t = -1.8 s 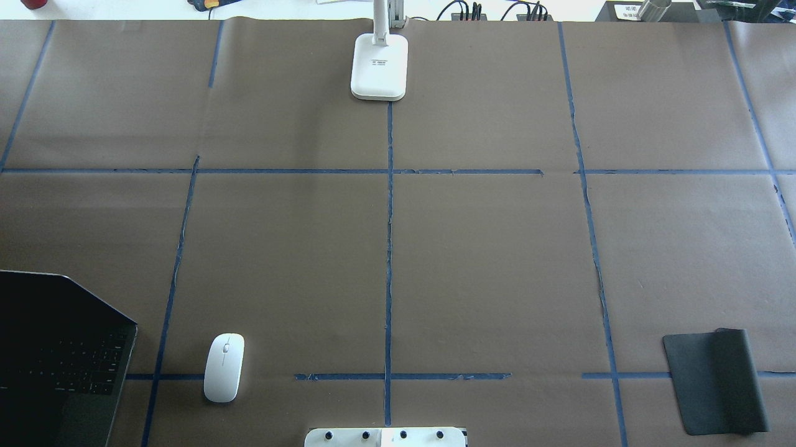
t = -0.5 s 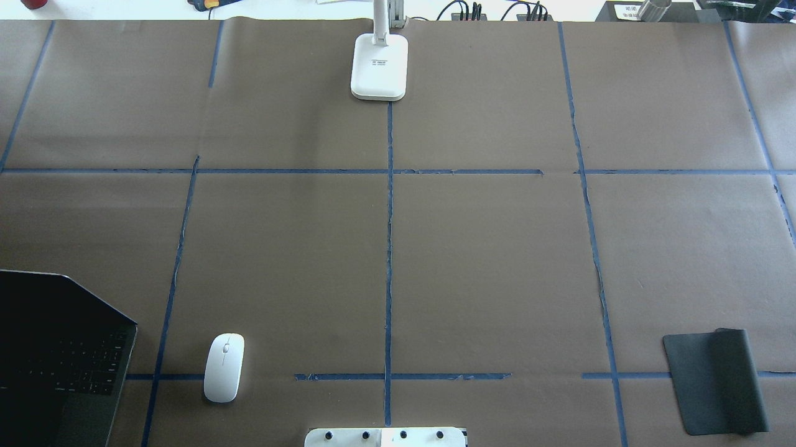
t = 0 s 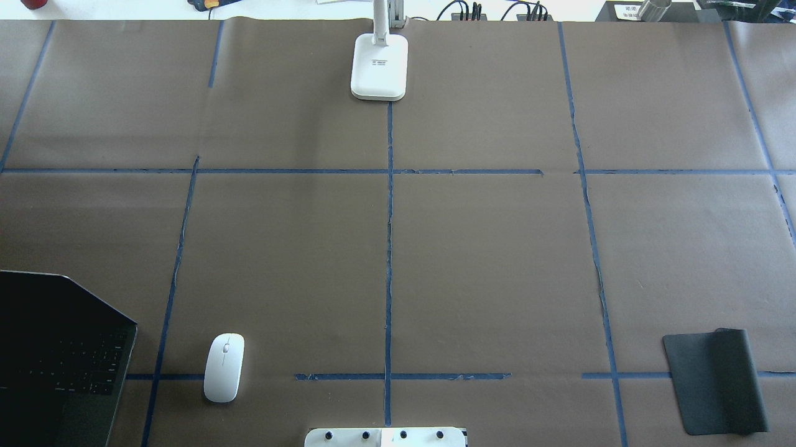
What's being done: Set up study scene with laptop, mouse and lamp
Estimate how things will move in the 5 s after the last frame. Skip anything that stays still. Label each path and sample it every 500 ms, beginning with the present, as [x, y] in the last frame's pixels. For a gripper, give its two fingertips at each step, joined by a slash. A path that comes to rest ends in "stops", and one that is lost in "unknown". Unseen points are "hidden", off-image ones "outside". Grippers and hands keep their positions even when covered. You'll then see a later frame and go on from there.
gray laptop: [40, 363] [40, 363] [40, 363] [40, 363] [40, 363] [40, 361] [46, 351] [97, 300] [156, 234] [230, 178] [309, 161]
white computer mouse: [224, 368] [224, 368] [224, 368] [224, 368] [224, 368] [224, 368] [224, 368] [239, 365] [255, 363] stops
robot's left gripper: outside outside outside outside outside outside outside [29, 225]/[28, 228] [98, 160]/[98, 163] [192, 95]/[192, 98] [295, 82]/[295, 85]

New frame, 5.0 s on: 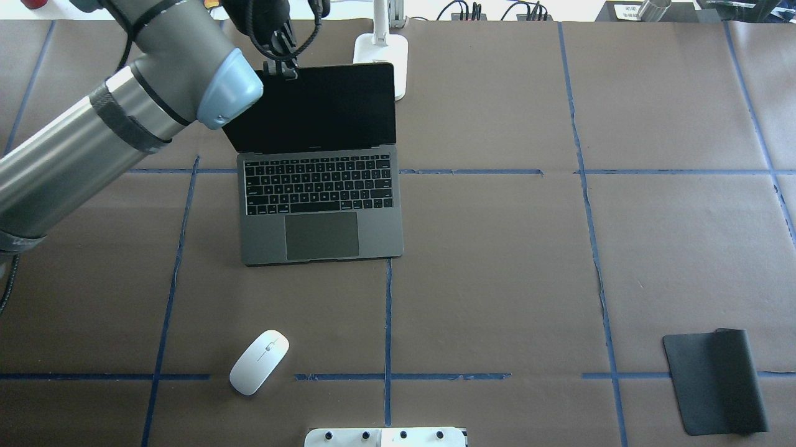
gray laptop: [313, 161] [353, 166] stops
robot's left gripper: [300, 83]/[300, 85] [349, 84]/[349, 91] [338, 62]/[340, 96] [228, 57]/[231, 107] [64, 69]/[77, 112] outside outside outside stops
robot's right gripper: outside outside outside outside outside outside outside [741, 298]/[785, 301] [726, 333]/[767, 332] [735, 353]/[766, 352] [728, 361]/[750, 359]

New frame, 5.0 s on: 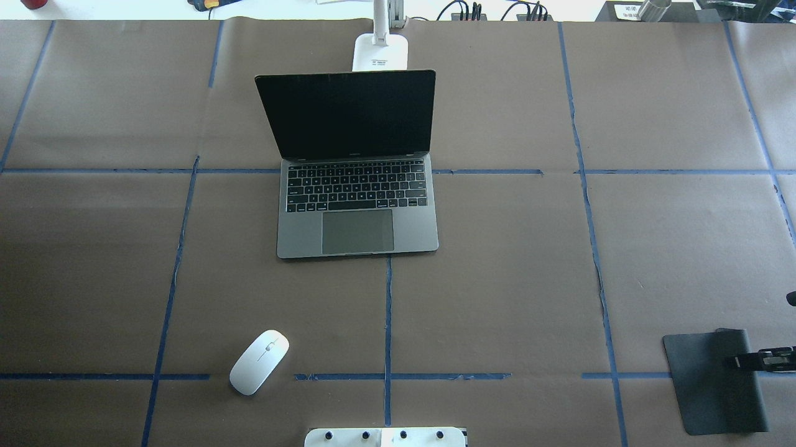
dark mouse pad: [715, 382] [715, 376] [700, 337] [584, 210] [492, 198] [497, 211] [490, 213] [478, 210] [477, 216] [487, 221] [489, 220]
robot's right gripper: [729, 361]/[749, 359] [735, 352]/[736, 352] [700, 282]/[701, 282] [590, 186]/[591, 186] [503, 165]/[504, 165] [503, 182]/[504, 182] [492, 180]/[493, 180] [483, 180]/[484, 180] [491, 192]/[496, 192] [510, 196]/[536, 198] [521, 187]/[566, 187]

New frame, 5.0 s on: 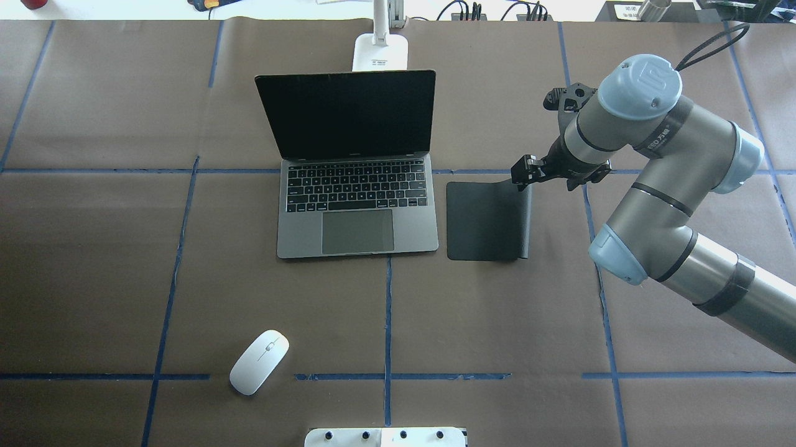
white computer mouse: [259, 363] [259, 363] [259, 363] [259, 363] [259, 363] [259, 363] [259, 363] [259, 363] [260, 363] [271, 347] [287, 322]
robot's left gripper: outside outside outside/[27, 168] [142, 197]/[179, 230] [216, 272]/[252, 307] [235, 322]/[270, 357] [237, 336]/[273, 371] [242, 350]/[276, 386] [249, 353]/[281, 387] [258, 358]/[280, 381] [268, 334]/[292, 357]
robot's right gripper: [522, 187]/[567, 186] [580, 178]/[623, 170] [733, 187]/[772, 170] outside outside stops

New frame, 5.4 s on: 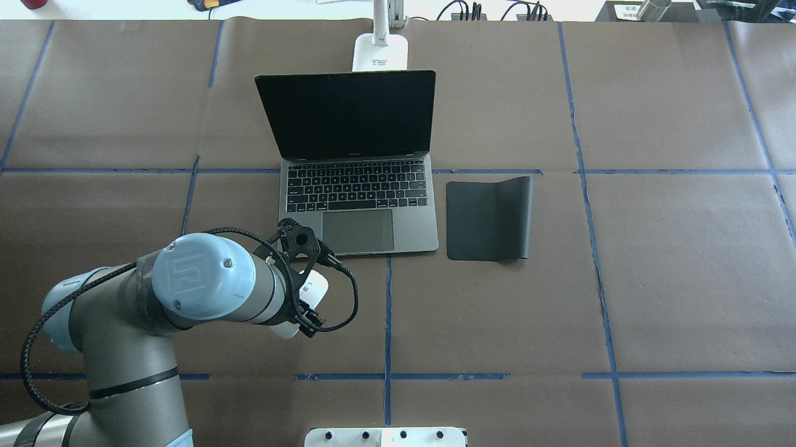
white computer mouse: [298, 304] [342, 269] [404, 248] [484, 224] hidden hidden hidden [495, 206] stops
robot's left gripper: [287, 292]/[314, 313] [333, 258]/[364, 273] [402, 237]/[434, 244] [469, 213]/[501, 215] [486, 200]/[517, 200] [481, 193]/[527, 194] [477, 186]/[525, 187] [378, 187]/[426, 197] [172, 196]/[222, 213] outside outside

